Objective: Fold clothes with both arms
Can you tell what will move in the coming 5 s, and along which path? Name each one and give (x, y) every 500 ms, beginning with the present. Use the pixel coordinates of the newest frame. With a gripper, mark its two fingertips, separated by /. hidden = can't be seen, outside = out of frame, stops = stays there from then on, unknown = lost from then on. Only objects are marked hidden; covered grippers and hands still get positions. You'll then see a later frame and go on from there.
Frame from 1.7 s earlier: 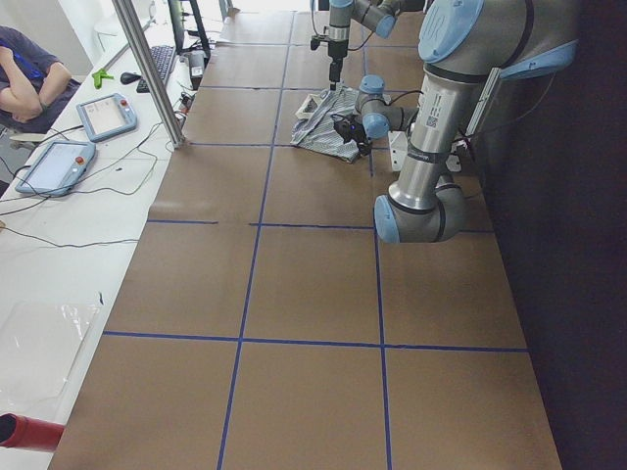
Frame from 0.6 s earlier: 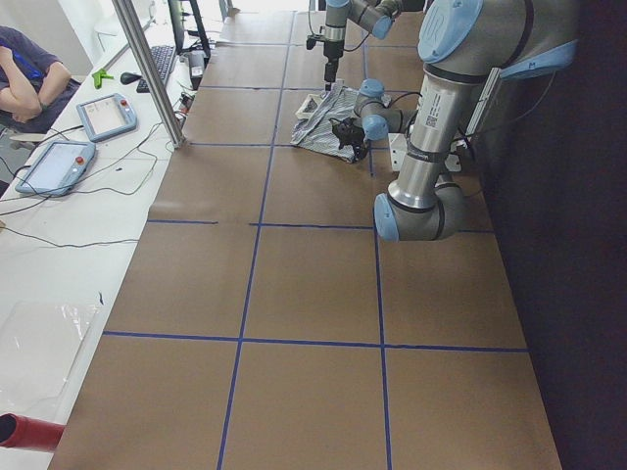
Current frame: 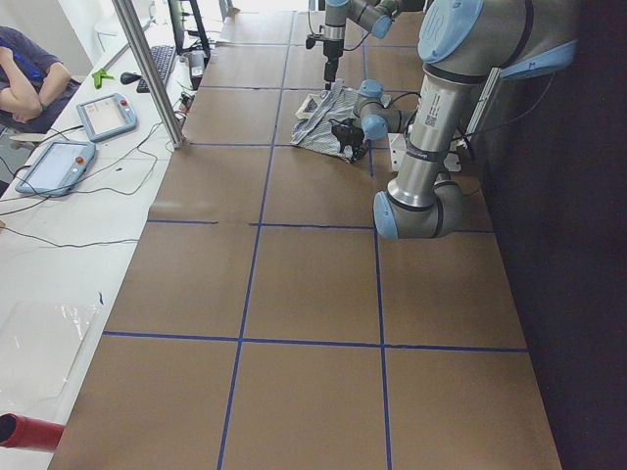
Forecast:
striped shirt: (326, 123) (324, 122) (323, 122) (313, 132) (301, 147) (293, 157) stops
robot's left gripper: (352, 163)/(341, 152) (346, 156)/(346, 155) (328, 155)/(328, 155) (285, 170)/(285, 170) (238, 167)/(238, 167) (226, 169)/(224, 162) (224, 170)/(222, 152) (247, 169)/(246, 149) (260, 172)/(260, 152) stops
robot's right gripper: (328, 91)/(332, 84) (327, 91)/(331, 83) (327, 90)/(331, 83) (325, 89)/(329, 81) (323, 89)/(328, 81) (323, 89)/(328, 81) (322, 92)/(326, 84) (325, 105)/(326, 95) (329, 126)/(328, 113) (335, 134)/(326, 121) (343, 138)/(331, 127)

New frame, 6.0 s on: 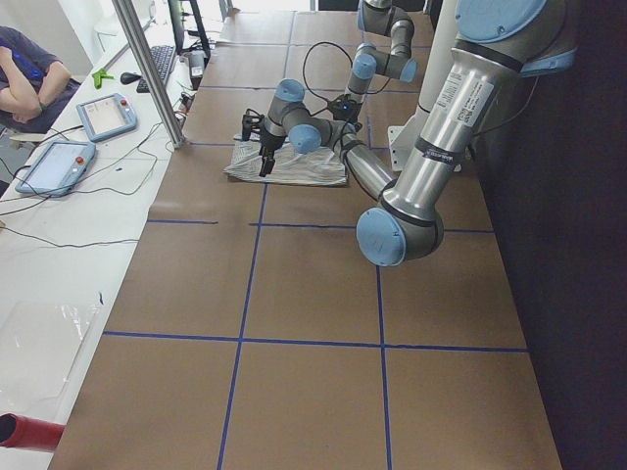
robot's right gripper: (345, 140)/(337, 134) (343, 141)/(336, 134) (344, 142)/(337, 136) (341, 140)/(340, 138) (334, 135)/(334, 135) (330, 129)/(330, 129) (337, 120)/(337, 120) (350, 121)/(349, 121) (353, 126)/(352, 122) (333, 125)/(332, 112) (324, 135)/(322, 121)

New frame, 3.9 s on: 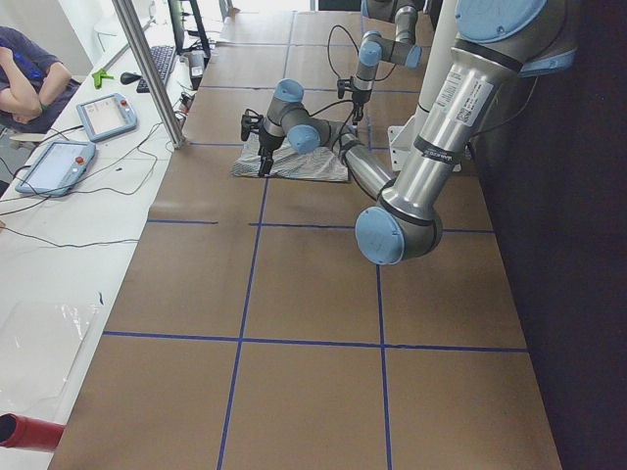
robot's left gripper: (260, 177)/(260, 157) (260, 177)/(260, 157) (259, 176)/(260, 157) (259, 176)/(260, 157) (259, 177)/(259, 157) (259, 177)/(259, 157) (259, 177)/(259, 157) (259, 175)/(259, 156) (259, 175)/(259, 155) (258, 174)/(258, 155) (275, 170)/(272, 149)
robot's right gripper: (354, 126)/(354, 123) (338, 124)/(337, 112) (324, 134)/(322, 120) (326, 135)/(324, 128) (327, 135)/(326, 129) (327, 134)/(327, 131) (327, 132)/(327, 132) (329, 123)/(329, 123) (329, 121)/(328, 115) (311, 119)/(310, 106) (300, 116)/(300, 104)

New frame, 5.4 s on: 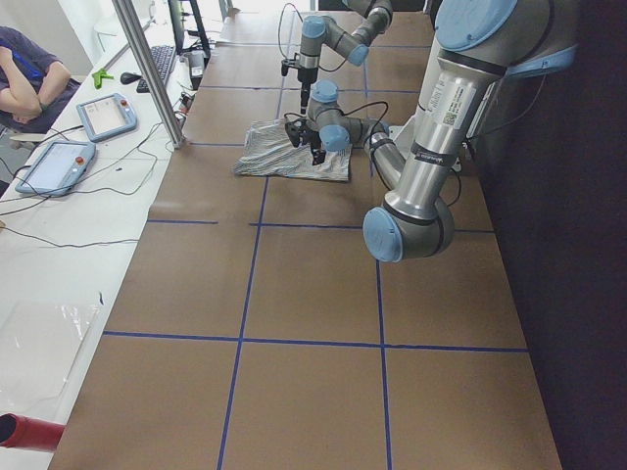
robot's left gripper: (313, 165)/(303, 147) (330, 173)/(318, 156) (343, 179)/(330, 164) (348, 182)/(335, 168) (348, 183)/(336, 170) (347, 183)/(337, 172) (343, 174)/(342, 173) (350, 159)/(350, 159) (357, 154)/(357, 153) stops
robot's right gripper: (303, 115)/(304, 105) (303, 115)/(305, 105) (303, 115)/(305, 105) (303, 115)/(305, 105) (303, 114)/(305, 105) (304, 114)/(306, 105) (304, 115)/(306, 105) (309, 119)/(312, 111) (323, 129)/(331, 122) (333, 131)/(345, 124) (346, 133)/(360, 125)

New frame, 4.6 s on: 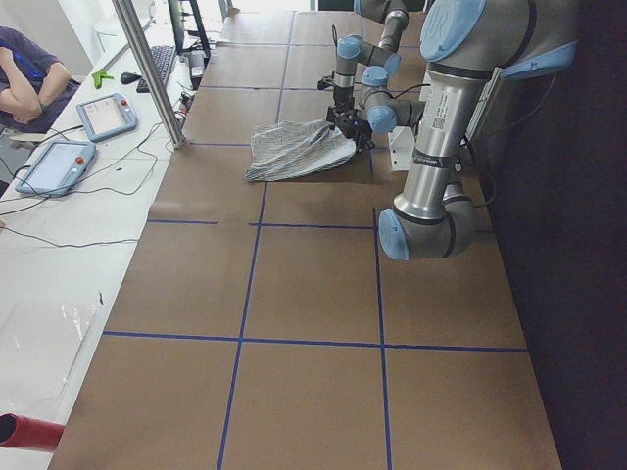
striped shirt: (301, 149) (301, 149) (301, 149) (301, 149) (302, 149) (303, 149) (305, 149) (307, 149) (309, 149) (317, 151) (321, 152)
robot's left gripper: (358, 154)/(357, 154) (358, 154)/(357, 154) (358, 153)/(358, 153) (358, 153)/(358, 153) (358, 153)/(358, 153) (358, 153)/(358, 153) (358, 153)/(358, 153) (358, 153)/(358, 152) (364, 147)/(364, 146) (382, 142)/(382, 142) (362, 135)/(361, 134)
robot's right gripper: (335, 131)/(347, 124) (347, 133)/(361, 125) (348, 135)/(362, 127) (346, 136)/(360, 128) (345, 136)/(359, 128) (347, 136)/(358, 129) (353, 134)/(354, 133) (353, 134)/(354, 133) (356, 129)/(357, 129) (370, 129)/(371, 128) (350, 122)/(351, 121)

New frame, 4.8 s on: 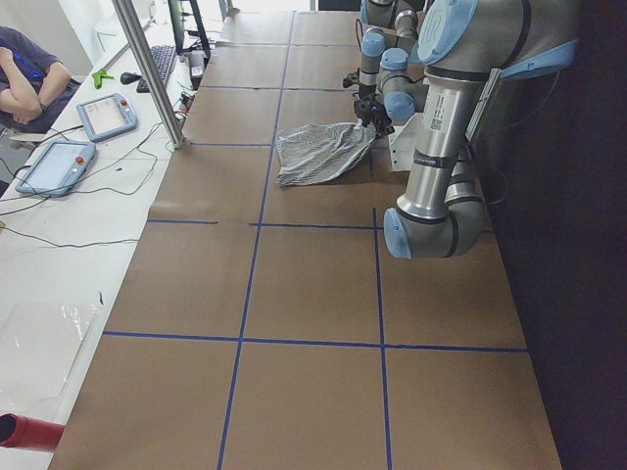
striped shirt: (323, 152) (317, 153) (311, 155) (305, 157) (302, 157) stops
robot's left gripper: (372, 137)/(371, 137) (338, 132)/(337, 131) (314, 141)/(314, 141) (288, 154)/(287, 153) (252, 176)/(244, 162) (256, 174)/(245, 155) (255, 172)/(244, 152) (252, 173)/(241, 153) (252, 172)/(242, 152) (250, 172)/(240, 151) (233, 188)/(227, 165)
robot's right gripper: (360, 126)/(361, 125) (324, 118)/(325, 117) (297, 130)/(297, 129) (281, 134)/(281, 134) (250, 135)/(258, 129) (246, 128)/(256, 119) (267, 137)/(276, 125) (277, 142)/(285, 128) (270, 133)/(275, 117) (249, 106)/(253, 90) (248, 71)/(249, 57)

